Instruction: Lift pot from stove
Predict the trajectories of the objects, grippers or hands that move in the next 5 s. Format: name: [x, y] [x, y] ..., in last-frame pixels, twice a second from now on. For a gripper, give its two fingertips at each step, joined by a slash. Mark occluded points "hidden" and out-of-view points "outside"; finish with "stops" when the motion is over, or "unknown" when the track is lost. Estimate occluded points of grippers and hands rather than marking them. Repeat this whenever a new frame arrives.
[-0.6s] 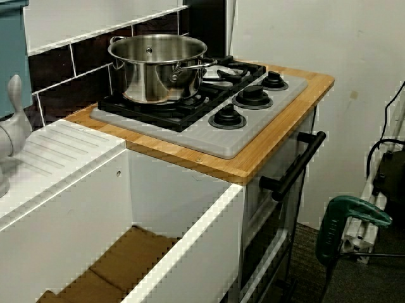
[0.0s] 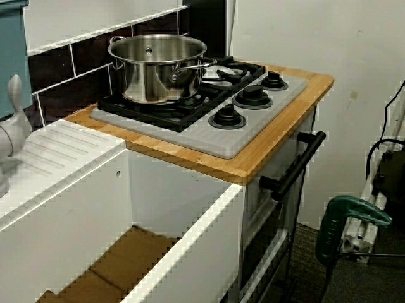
stainless steel pot: [159, 69] [159, 69] [159, 69] [159, 69] [159, 69] [159, 69] [158, 70] [158, 71] [157, 71] [153, 74] [150, 76]
orange plastic pot: hidden hidden hidden hidden hidden hidden hidden hidden [176, 56] [185, 44] [193, 33]
black robot gripper: outside outside outside [194, 30]/[220, 29] [187, 33]/[214, 35] [181, 47]/[207, 49] [184, 49]/[204, 50] [188, 51]/[201, 52] [191, 52]/[198, 54] [200, 43]/[207, 43] [209, 34]/[216, 33]

